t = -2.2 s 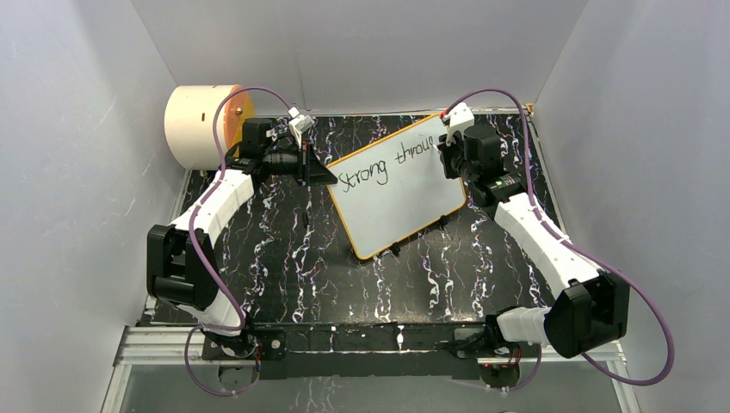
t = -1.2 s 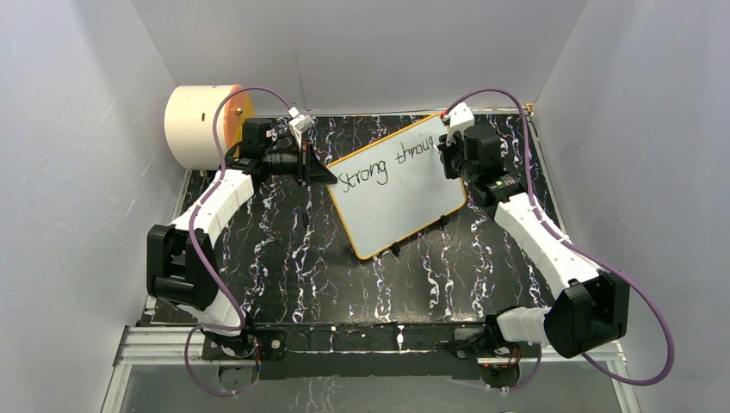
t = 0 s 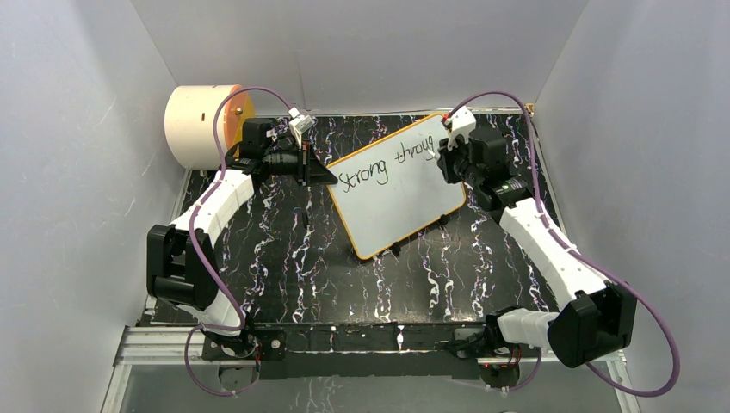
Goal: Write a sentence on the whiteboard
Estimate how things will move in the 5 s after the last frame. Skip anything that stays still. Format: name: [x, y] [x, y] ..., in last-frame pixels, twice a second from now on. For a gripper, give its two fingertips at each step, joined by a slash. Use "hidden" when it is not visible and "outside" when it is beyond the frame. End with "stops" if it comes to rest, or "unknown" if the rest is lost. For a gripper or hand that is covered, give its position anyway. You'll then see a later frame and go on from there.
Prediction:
white marker pen: [441, 155] [446, 139] [444, 135] [444, 137] [446, 145] [446, 148] [446, 147] [446, 144] [449, 144] [452, 148] [455, 152]
robot's right gripper: [440, 161]/[443, 159] [445, 143]/[448, 142] [444, 137]/[447, 136] [443, 143]/[446, 142] [444, 152]/[447, 151] [445, 155]/[448, 154] [445, 153]/[448, 152] [445, 149]/[449, 148] [448, 149]/[451, 148] [450, 155]/[453, 154] [448, 164]/[451, 163]

